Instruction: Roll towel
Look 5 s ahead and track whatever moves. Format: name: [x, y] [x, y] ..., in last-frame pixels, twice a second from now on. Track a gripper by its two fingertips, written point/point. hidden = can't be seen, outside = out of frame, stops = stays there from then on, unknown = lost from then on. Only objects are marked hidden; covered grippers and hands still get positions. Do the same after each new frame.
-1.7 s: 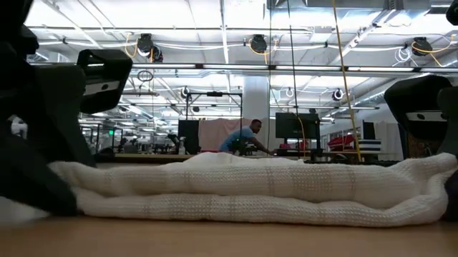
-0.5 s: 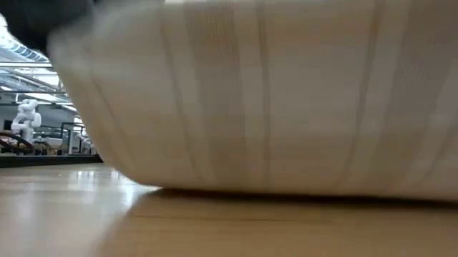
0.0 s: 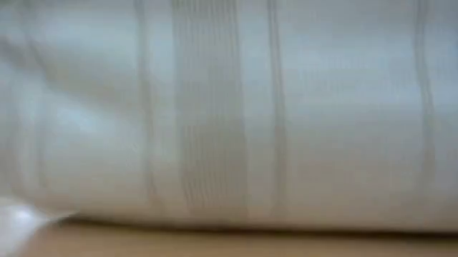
cream striped towel: [240, 114] [269, 151] [289, 168] [293, 160] [293, 161] [281, 163] [272, 164] [273, 168] [274, 174] [275, 181] [276, 183]
robot's left gripper: outside [119, 144]/[114, 139] [135, 168]/[132, 163] [146, 166]/[143, 161] [152, 161]/[150, 157] [157, 155]/[152, 145] [180, 64]/[159, 23] [145, 24]/outside [180, 171]/[171, 171] [168, 177]/[158, 175] [169, 179]/[161, 176]
robot's right gripper: outside outside outside outside outside outside/[429, 145] outside/[426, 177] outside/[426, 178] outside/[432, 182] outside/[450, 85] outside

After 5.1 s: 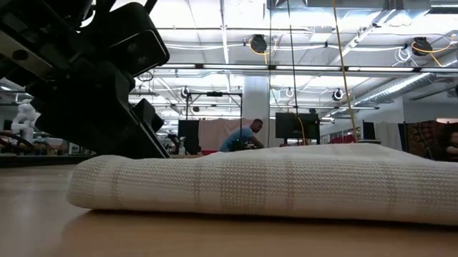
cream striped towel: [276, 183] [276, 183] [276, 183] [274, 182] [267, 181] [263, 180] [262, 180] [262, 181] [276, 181] [280, 177] [288, 171]
robot's left gripper: [170, 178]/[161, 176] [170, 178]/[162, 175] [171, 177]/[163, 174] [171, 177]/[163, 174] [170, 125]/[161, 116] [130, 95]/[74, 80] [152, 148]/[44, 172] [155, 149]/[67, 175] [162, 167]/[105, 194] [151, 192]/[124, 209] [122, 150]/[116, 148]
robot's right gripper: outside outside outside/[443, 149] outside/[421, 164] outside/[419, 189] outside/[417, 202] outside/[417, 203] outside/[417, 204] outside/[417, 203] outside/[417, 196] [453, 140]/[447, 141]

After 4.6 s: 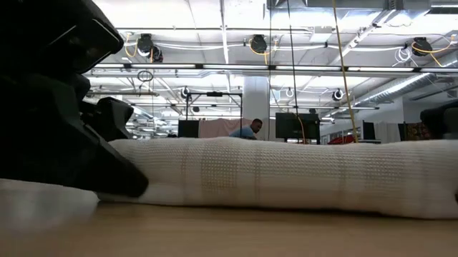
cream striped towel: [281, 176] [290, 170] [300, 164] [309, 156] [309, 153] [311, 152] [317, 154] [318, 156] [317, 157] [316, 158] [309, 153]
robot's left gripper: [148, 193]/[126, 206] [123, 142]/[117, 137] [150, 165]/[146, 152] [172, 164]/[174, 151] [173, 164]/[177, 151] [178, 164]/[182, 151] [185, 164]/[190, 152] [196, 132]/[191, 104] [197, 99]/[164, 83] [217, 136]/[196, 174] [218, 147]/[216, 148]
robot's right gripper: outside/[420, 195] [449, 132]/[442, 135] outside outside outside outside/[411, 109] [445, 147]/[427, 146] [453, 162]/[451, 162] [441, 161]/[441, 161] [440, 162]/[439, 162] [446, 161]/[444, 162]

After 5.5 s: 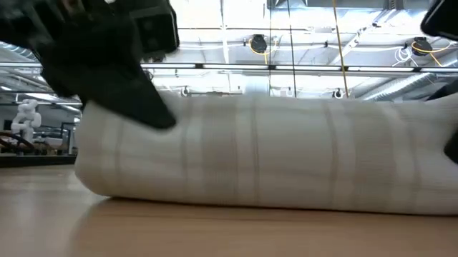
cream striped towel: [273, 153] [286, 157] [292, 157] [272, 142] [247, 153] [250, 175] [243, 168] [243, 167] [248, 168] [272, 172] [279, 174]
robot's left gripper: [166, 131]/[165, 125] [183, 161]/[183, 156] [192, 158]/[193, 153] [187, 157]/[188, 152] [118, 145]/[113, 134] [125, 183]/[121, 174] [111, 168]/[76, 119] outside [140, 103]/[43, 142] [181, 129]/[118, 195] [189, 177]/[156, 217]
robot's right gripper: [457, 159]/[452, 160] outside/[457, 145] outside/[417, 87] [386, 149]/[379, 150] [426, 112]/[423, 115] [414, 191]/[412, 193] [409, 196]/[407, 198] [408, 197]/[406, 199] [406, 196]/[405, 198] [406, 196]/[405, 199] [409, 177]/[406, 184]

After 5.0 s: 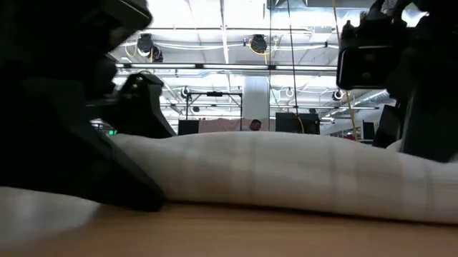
cream striped towel: [279, 174] [290, 161] [272, 159] [254, 158] [236, 156] [239, 153] [242, 153] [247, 156] [248, 155] [256, 154] [252, 153]
robot's left gripper: [189, 177]/[156, 217] [184, 210]/[166, 229] [171, 207]/[151, 227] [154, 212]/[127, 235] [121, 209]/[82, 234] [96, 141]/[36, 154] [101, 69]/[27, 97] [145, 119]/[105, 172] [154, 170]/[119, 211] [156, 191]/[149, 196] [151, 201]/[144, 204]
robot's right gripper: [409, 177]/[406, 184] [435, 73]/[396, 95] outside/[410, 114] [393, 184]/[344, 157] [357, 165]/[338, 171] [349, 168]/[344, 175] [345, 167]/[342, 176] [347, 170]/[344, 179] [351, 172]/[348, 182] [436, 136]/[392, 157] [454, 114]/[384, 102]

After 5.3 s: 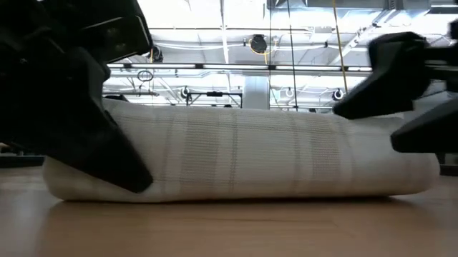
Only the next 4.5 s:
cream striped towel: [238, 152] [224, 152] [218, 150] [216, 149] [224, 154] [232, 158] [235, 160] [234, 159] [222, 157] [195, 155]
robot's left gripper: [133, 206]/[121, 211] [130, 205]/[117, 210] [131, 148]/[99, 145] [132, 39]/[90, 16] [143, 119]/[106, 166] [158, 116]/[142, 155] [155, 164]/[147, 189] [143, 177]/[137, 191] [125, 182]/[113, 191] [91, 200]/[72, 208]
robot's right gripper: [385, 138]/[335, 114] [366, 167]/[321, 150] [348, 175]/[313, 165] [348, 179]/[313, 170] [350, 182]/[315, 172] [351, 184]/[316, 174] [353, 185]/[317, 175] [385, 119]/[330, 109] [390, 135]/[334, 118] [304, 144]/[291, 144]

